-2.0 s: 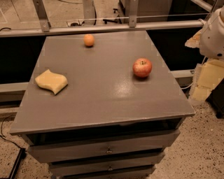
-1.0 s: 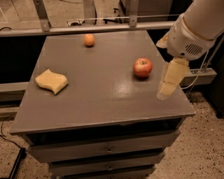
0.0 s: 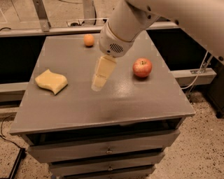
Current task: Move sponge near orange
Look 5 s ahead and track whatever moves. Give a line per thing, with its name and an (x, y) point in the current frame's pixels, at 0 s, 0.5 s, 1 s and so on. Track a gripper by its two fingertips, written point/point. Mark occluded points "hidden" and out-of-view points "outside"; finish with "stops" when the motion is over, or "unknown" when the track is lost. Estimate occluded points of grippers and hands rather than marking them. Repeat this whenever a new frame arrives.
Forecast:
yellow sponge: (51, 81) (51, 81) (51, 81) (51, 81) (51, 81) (51, 81) (51, 81) (51, 82) (51, 82) (60, 70) (65, 62)
robot gripper with yellow fingers: (96, 89)/(98, 43) (85, 93)/(89, 47) (75, 96)/(80, 51) (54, 100)/(63, 58) (44, 100)/(55, 63) (41, 102)/(53, 67) (39, 103)/(52, 70) (41, 100)/(52, 72) (46, 93)/(53, 77) (56, 80)/(62, 65) (61, 72)/(67, 57)

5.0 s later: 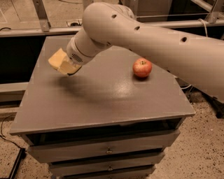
yellow sponge: (65, 62) (77, 56) (90, 50) (96, 49) (99, 49) (100, 48) (100, 47) (100, 47) (99, 48) stops
robot gripper with yellow fingers: (61, 72)/(67, 57) (73, 65)/(78, 52) (87, 58)/(92, 46) (93, 57)/(98, 45) (96, 57)/(101, 45) (97, 55)/(101, 44) (98, 54)/(102, 43) (97, 54)/(102, 42) (95, 56)/(101, 41) (94, 59)/(100, 38) (98, 56)/(103, 34)

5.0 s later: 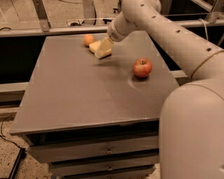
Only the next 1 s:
robot gripper with yellow fingers: (98, 56)/(103, 34) (110, 43)/(114, 25) (122, 32)/(125, 20)

